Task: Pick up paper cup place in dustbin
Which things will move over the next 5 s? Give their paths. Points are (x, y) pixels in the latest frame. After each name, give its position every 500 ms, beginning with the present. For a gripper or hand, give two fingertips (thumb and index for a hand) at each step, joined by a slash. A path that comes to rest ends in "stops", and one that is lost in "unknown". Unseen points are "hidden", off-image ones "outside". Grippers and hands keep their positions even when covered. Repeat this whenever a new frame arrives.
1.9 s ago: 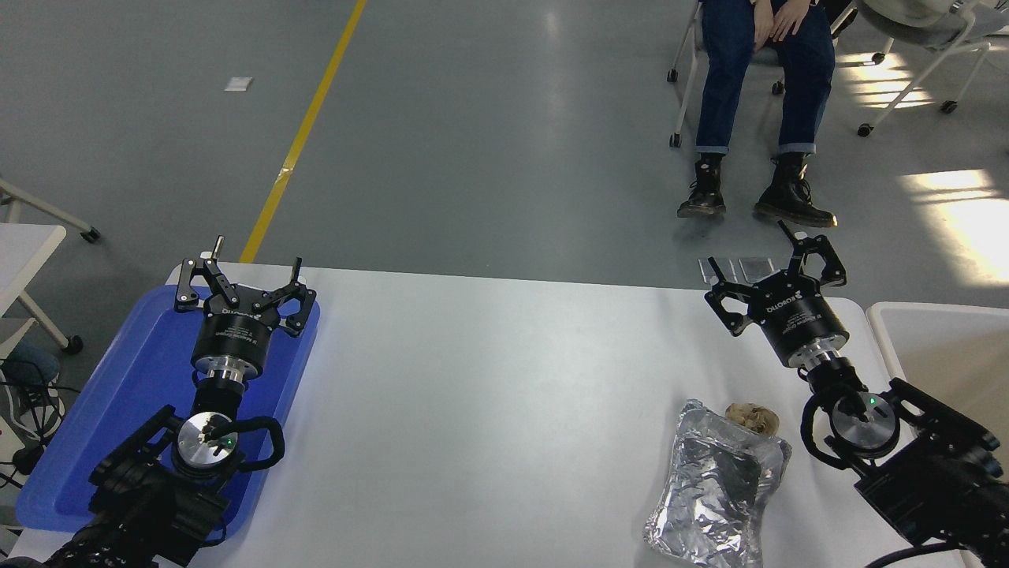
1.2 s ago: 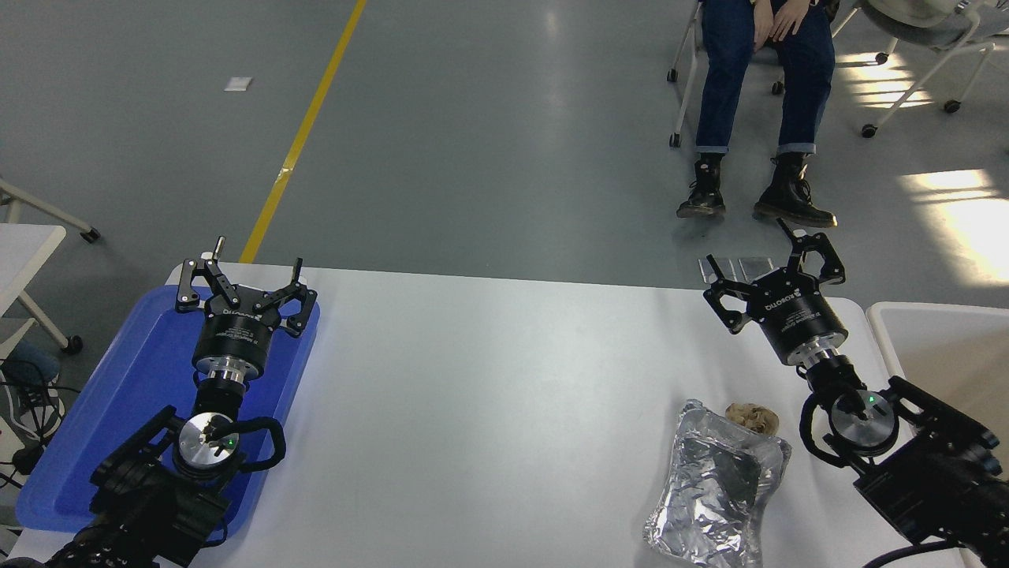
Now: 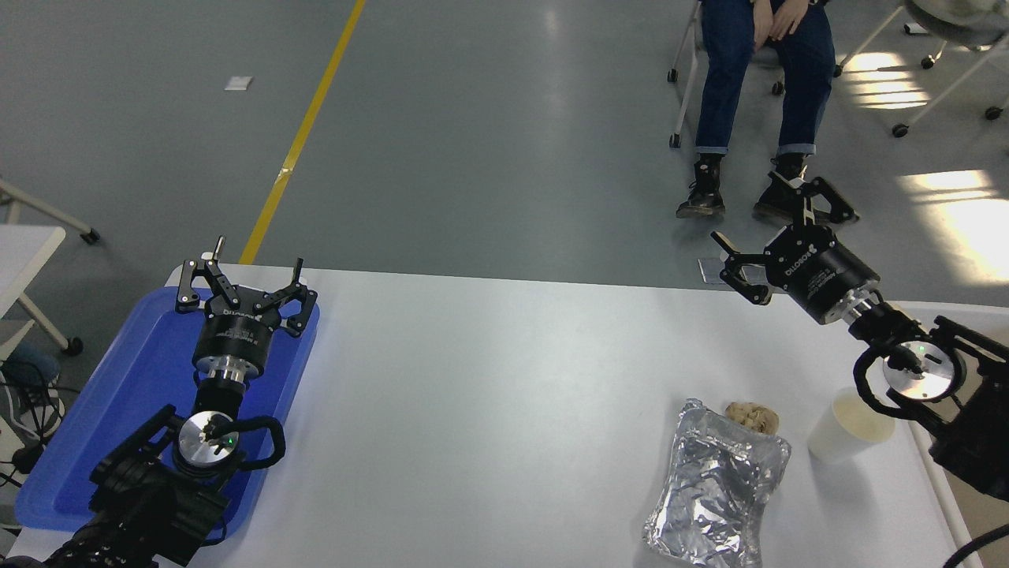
robot's right gripper: (766, 177)/(714, 232) (714, 185)/(707, 251) (698, 258)/(733, 304) (720, 350)/(777, 368) (756, 406)/(823, 410) (741, 408)/(815, 415) (728, 397)/(801, 412) (790, 409)/(865, 414) (888, 384)/(966, 379) (931, 388)/outside (890, 401)/(961, 391)

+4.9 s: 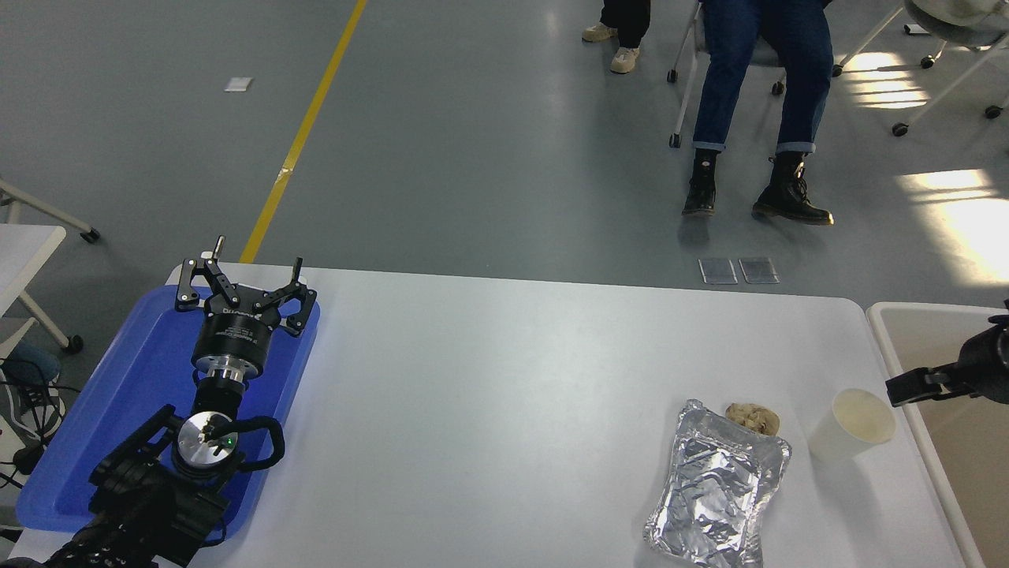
white paper cup: (851, 428) (851, 428) (857, 429) (857, 418) (869, 375) (887, 307) (905, 257) (928, 241) hidden hidden hidden
human hand on the right: outside (818, 3)/(814, 11) (768, 14)/(771, 24) (738, 17)/(742, 30) stops
robot's right gripper: (898, 399)/(971, 390) (877, 411)/(932, 402) (892, 423)/(892, 423) (881, 421)/(881, 421) (896, 383)/(896, 383) (925, 301)/(925, 301) (945, 236)/(945, 236) (966, 226)/(966, 226) outside outside outside

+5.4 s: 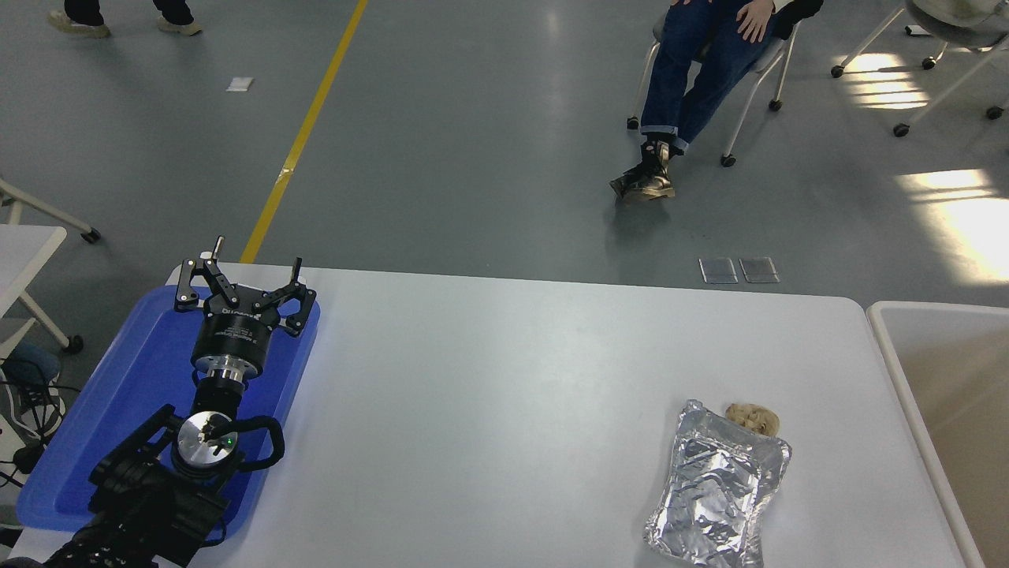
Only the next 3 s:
robot's right gripper: outside outside (1001, 375)/outside (950, 266)/outside (869, 202)/(926, 228) (787, 255)/(852, 266) (755, 327)/(826, 325)

